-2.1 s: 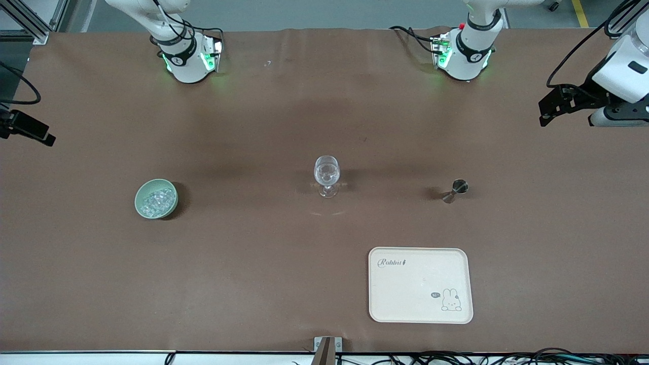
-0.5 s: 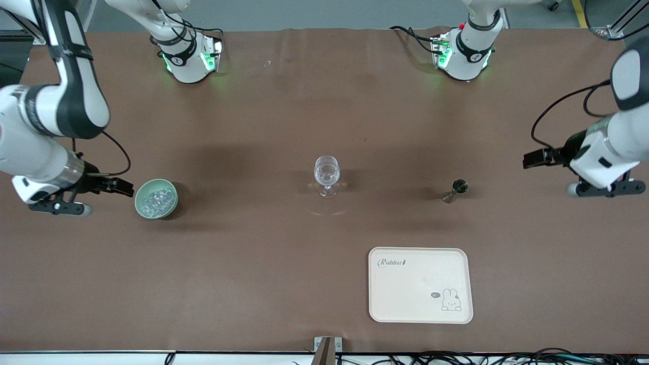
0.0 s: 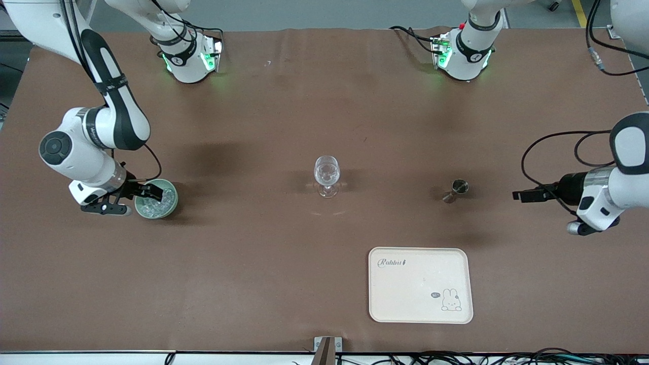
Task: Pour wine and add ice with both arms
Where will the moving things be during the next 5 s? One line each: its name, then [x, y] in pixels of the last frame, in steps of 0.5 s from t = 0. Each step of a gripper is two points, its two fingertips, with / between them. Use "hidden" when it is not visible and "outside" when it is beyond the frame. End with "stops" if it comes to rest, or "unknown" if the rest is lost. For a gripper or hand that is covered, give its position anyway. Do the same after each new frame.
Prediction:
metal jigger: [455, 191] [455, 191] [455, 191] [455, 191] [455, 191] [455, 191] [455, 191] [455, 191] [455, 191] [451, 192] [427, 193]
clear ice cube: [161, 197] [161, 197] [161, 197] [161, 197] [161, 197] [161, 197] [161, 197] [161, 197] [148, 198] [117, 196] [64, 161]
robot's left gripper: [514, 196]/[538, 189] [488, 213]/[500, 195] [474, 218]/[482, 195] [465, 213]/[471, 192] [456, 202]/[463, 184] [452, 200]/[459, 183] [448, 197]/[454, 184] [448, 195]/[452, 186] [448, 192]/[451, 187] [447, 196]/[449, 191] [427, 202]/[429, 196]
robot's right gripper: [132, 197]/[159, 199] [144, 195]/[163, 195] [150, 194]/[164, 194] [151, 194]/[164, 195] [151, 195]/[164, 195] [151, 196]/[163, 196] [152, 196]/[163, 196] [154, 196]/[161, 196] [148, 197]/[155, 197] [107, 199]/[116, 200] [46, 162]/[57, 163]

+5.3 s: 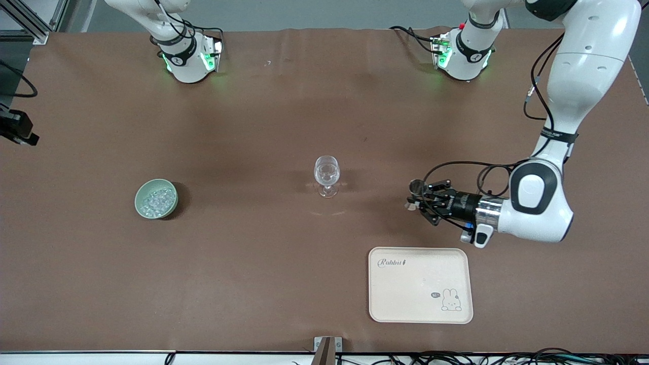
metal jigger: [414, 194] [374, 184] [346, 174] [340, 169] [339, 168] [338, 168] [337, 167] [349, 180] [396, 223] [437, 259] [447, 275]
clear ice cube: [36, 143] [40, 141] [42, 142] [44, 142] [45, 142] [45, 142] [45, 142] [62, 140] [129, 133] [247, 136] [319, 155]
robot's left gripper: [407, 199]/[410, 193] [369, 191]/[372, 184] [350, 182]/[352, 175] [342, 177]/[345, 171] [344, 177]/[346, 171] [345, 177]/[348, 170] [343, 175]/[345, 169] [347, 181]/[349, 174] [395, 233]/[395, 225] [434, 267]/[432, 259] [443, 282]/[441, 275]
robot's right gripper: [25, 140]/[36, 142] [31, 140]/[42, 141] [32, 140]/[44, 141] [34, 140]/[46, 141] [34, 140]/[46, 141] [34, 140]/[46, 141] [35, 140]/[46, 141] [42, 138]/[53, 138] [119, 129]/[130, 130] [237, 134]/[247, 135] [306, 152]/[314, 154]

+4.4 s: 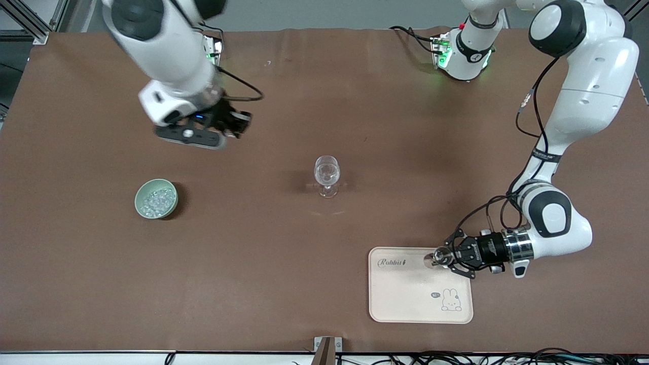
metal jigger: [436, 258] [446, 273] stops
clear ice cube: [239, 134] [312, 153] [330, 166] [331, 167] [331, 167] [330, 168] stops
robot's left gripper: [432, 264]/[430, 257] [444, 282]/[441, 275] [444, 285]/[439, 273] [476, 287]/[465, 258] [519, 254]/[526, 228] [551, 225]/[577, 208] [561, 186]/[603, 179] [540, 131]/[582, 126] [534, 119]/[576, 115] stops
robot's right gripper: [226, 132]/[236, 134] [301, 149]/[310, 151] [317, 162]/[325, 164] [321, 161]/[328, 163] [322, 161]/[329, 163] [319, 160]/[333, 164] [310, 162]/[333, 169] [217, 147]/[254, 160] [97, 140]/[139, 154] [8, 141]/[54, 150] outside/[40, 147]

